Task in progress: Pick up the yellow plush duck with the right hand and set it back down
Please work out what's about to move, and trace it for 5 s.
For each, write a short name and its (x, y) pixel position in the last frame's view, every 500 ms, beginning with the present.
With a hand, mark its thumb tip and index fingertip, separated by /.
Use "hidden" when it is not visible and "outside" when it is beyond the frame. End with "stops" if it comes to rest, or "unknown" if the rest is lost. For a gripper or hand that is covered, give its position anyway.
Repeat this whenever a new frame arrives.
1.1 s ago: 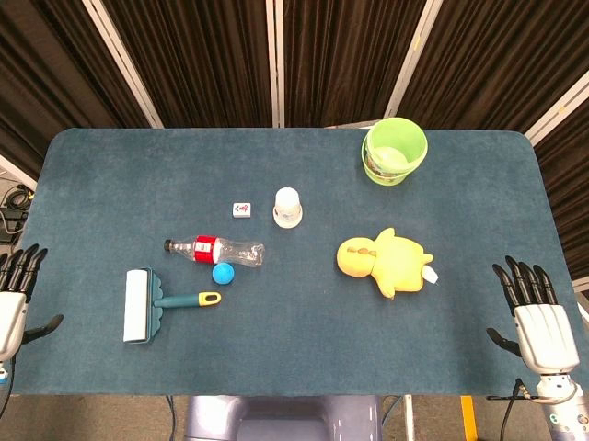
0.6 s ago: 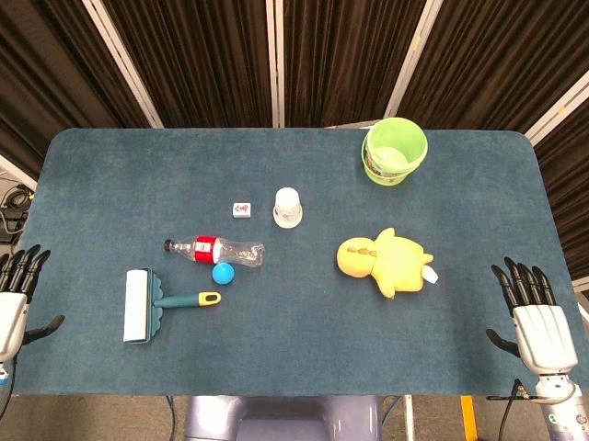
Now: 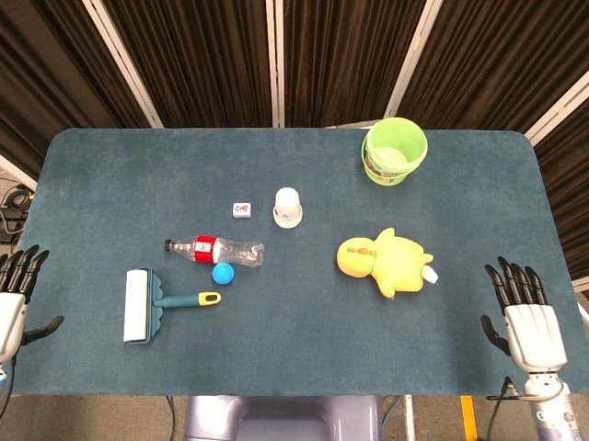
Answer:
left robot hand: (63, 318)/(49, 251) (64, 318)/(51, 252) (66, 319)/(54, 252) (70, 321)/(60, 254) (75, 324)/(68, 257) stops
right robot hand: (483, 316)/(486, 266) (443, 296)/(435, 248) (399, 277)/(393, 234) (387, 277)/(380, 238) (382, 276)/(377, 238) (389, 275)/(385, 237) (385, 278)/(379, 242) (357, 287)/(346, 247) (377, 280)/(368, 241) (400, 276)/(393, 236) (411, 281)/(405, 241)

